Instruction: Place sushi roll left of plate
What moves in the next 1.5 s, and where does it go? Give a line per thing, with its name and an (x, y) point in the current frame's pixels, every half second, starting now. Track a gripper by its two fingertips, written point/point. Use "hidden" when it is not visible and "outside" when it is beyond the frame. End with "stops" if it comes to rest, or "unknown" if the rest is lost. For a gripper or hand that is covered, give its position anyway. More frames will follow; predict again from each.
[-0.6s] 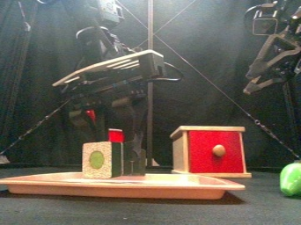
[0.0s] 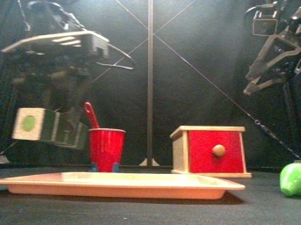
green toy sushi roll: (50, 128) (8, 142) (4, 158) (3, 166)
left gripper: (72, 133)/(46, 129) (22, 140)/(0, 136) (11, 155)/(0, 151) (22, 154)/(0, 152)

